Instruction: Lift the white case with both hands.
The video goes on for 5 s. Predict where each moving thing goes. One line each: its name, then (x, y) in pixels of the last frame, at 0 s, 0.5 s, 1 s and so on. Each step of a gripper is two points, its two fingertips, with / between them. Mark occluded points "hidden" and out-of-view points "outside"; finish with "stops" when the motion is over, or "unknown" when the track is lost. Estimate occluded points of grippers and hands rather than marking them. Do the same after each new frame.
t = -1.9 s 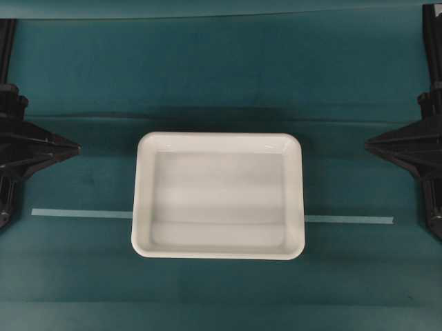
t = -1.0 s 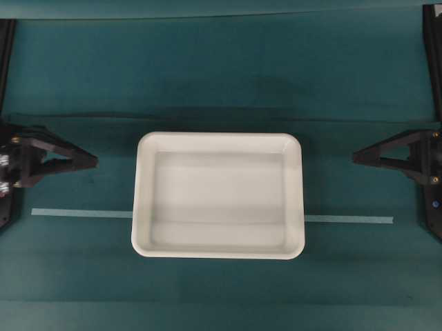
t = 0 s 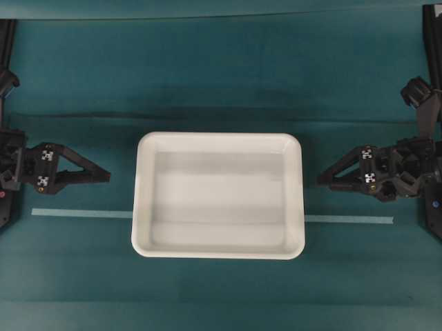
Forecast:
white plastic case: (218, 195) (218, 195) (218, 195) (218, 195) (218, 195) (218, 195) (221, 195) (222, 194) (222, 191) (222, 189) (226, 175)
robot's left gripper: (111, 176)/(118, 181) (111, 189)/(124, 196) (105, 183)/(118, 187) (117, 185)/(131, 188) (140, 189)/(157, 194) (144, 191)/(162, 196) (149, 196)/(157, 199) (151, 198)/(153, 199) (150, 199)/(152, 199) (146, 188)/(149, 188) (138, 172)/(140, 171)
robot's right gripper: (311, 177)/(327, 183) (305, 181)/(324, 186) (298, 178)/(319, 184) (288, 182)/(308, 189) (279, 183)/(299, 190) (277, 183)/(297, 189) (283, 192)/(293, 195) (286, 193)/(291, 195) (285, 192)/(289, 193) (292, 188)/(297, 190) (307, 172)/(311, 175)

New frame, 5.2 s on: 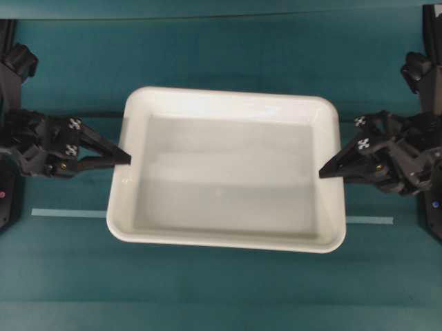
white plastic case: (228, 169) (231, 157) (228, 144) (228, 134) (226, 133) (224, 146) (222, 158) (220, 169) (219, 180) (219, 189) (218, 193)
robot's left gripper: (135, 165)/(137, 164) (131, 158)/(133, 157) (122, 146)/(124, 145) (116, 137)/(118, 136) (117, 130)/(119, 128) (125, 146)/(128, 145) (129, 159)/(131, 159) (137, 172)/(140, 172) (133, 180)/(135, 180) (135, 188)/(138, 188) (135, 197)/(138, 197)
robot's right gripper: (316, 168)/(320, 172) (325, 152)/(329, 156) (328, 134)/(331, 139) (334, 125)/(337, 130) (333, 124)/(337, 129) (315, 143)/(318, 146) (307, 162)/(311, 165) (297, 177)/(302, 178) (294, 184)/(299, 185) (294, 192)/(299, 193) (291, 195)/(296, 196)

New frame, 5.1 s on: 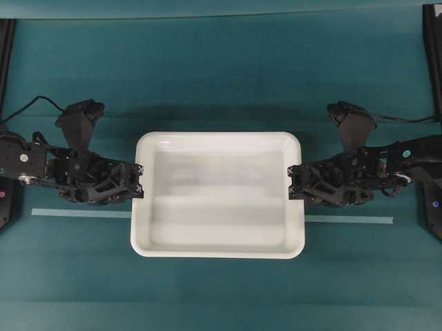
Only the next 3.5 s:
robot's left gripper: (135, 197)/(138, 197) (141, 196)/(144, 196) (129, 195)/(151, 196) (126, 194)/(159, 196) (129, 187)/(155, 191) (126, 176)/(143, 189) (125, 162)/(129, 196) (108, 141)/(99, 189)
robot's right gripper: (291, 196)/(296, 196) (293, 195)/(298, 196) (283, 196)/(315, 199) (283, 196)/(315, 199) (287, 185)/(314, 183) (288, 173)/(304, 156) (321, 165)/(322, 126) (370, 158)/(367, 109)

